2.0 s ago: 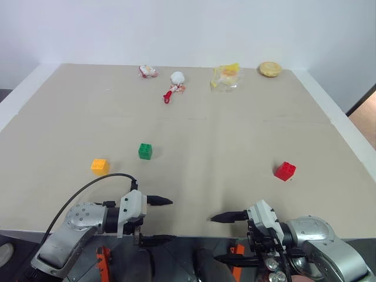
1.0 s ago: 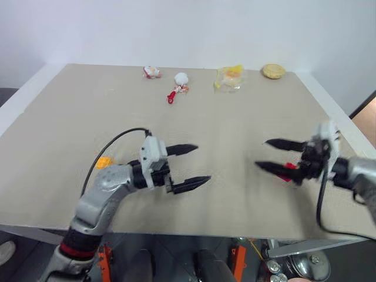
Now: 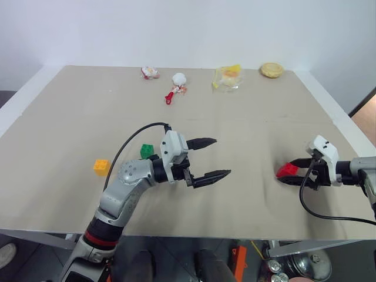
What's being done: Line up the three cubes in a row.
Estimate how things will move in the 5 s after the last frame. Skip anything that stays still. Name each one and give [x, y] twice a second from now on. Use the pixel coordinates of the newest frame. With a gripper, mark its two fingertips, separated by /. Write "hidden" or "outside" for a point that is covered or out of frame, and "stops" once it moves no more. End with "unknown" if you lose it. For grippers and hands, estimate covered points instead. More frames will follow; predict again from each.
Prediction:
red cube block: [287, 172] [280, 163] [242, 177] [234, 182] stops
green cube block: [146, 152] [146, 152] [146, 152] [146, 152] [146, 152] [146, 152] [146, 152] [146, 152] [157, 151] [185, 178] [197, 183]
left gripper: [217, 140]/[231, 171] [211, 144]/[223, 175] [182, 161]/[186, 192] [181, 160]/[185, 190] [182, 158]/[187, 187] [132, 127]/[154, 137] [135, 147]/[161, 149] [137, 146]/[162, 148] [151, 145]/[167, 146] [193, 173]/[196, 185] [206, 178]/[207, 190]
right gripper: [289, 163]/[277, 179] [278, 157]/[272, 169] [239, 170]/[238, 185] [229, 173]/[229, 192] [222, 169]/[226, 196] [210, 132]/[204, 157] [201, 132]/[194, 157] [201, 130]/[194, 156] [203, 130]/[196, 155] [221, 162]/[220, 190] [227, 159]/[223, 189]

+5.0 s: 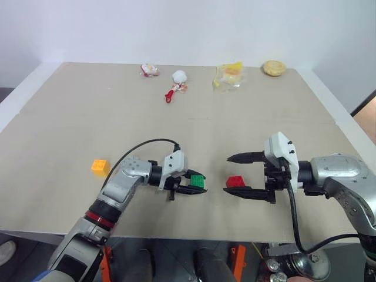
yellow cube block: [101, 167] [101, 167] [101, 167] [101, 167] [101, 167] [101, 167] [102, 167] [106, 167] [130, 169] [159, 179] [161, 186]
left gripper: [206, 178]/[207, 190] [206, 176]/[208, 197] [206, 173]/[209, 200] [173, 133]/[187, 153] [98, 140]/[123, 147] [89, 153]/[112, 157] [101, 159]/[126, 162] [110, 158]/[124, 160] [139, 161]/[147, 167] [174, 177]/[176, 189] [176, 183]/[175, 196]
right gripper: [227, 159]/[223, 189] [227, 158]/[222, 188] [227, 158]/[223, 187] [217, 145]/[213, 175] [186, 134]/[182, 162] [180, 132]/[177, 160] [180, 132]/[177, 160] [182, 131]/[179, 160] [194, 131]/[190, 160] [215, 139]/[211, 169] [221, 145]/[217, 175]

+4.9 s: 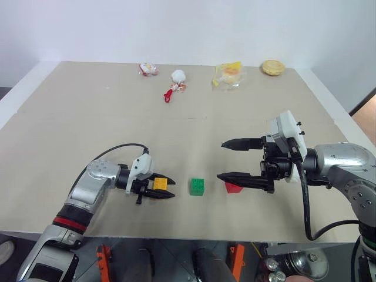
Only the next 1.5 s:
left gripper: [176, 183]/[175, 196] [177, 182]/[177, 197] [175, 150]/[179, 171] [163, 110]/[177, 129]
right gripper: [221, 145]/[217, 176] [221, 143]/[217, 175] [224, 136]/[218, 166] [237, 120]/[226, 143]

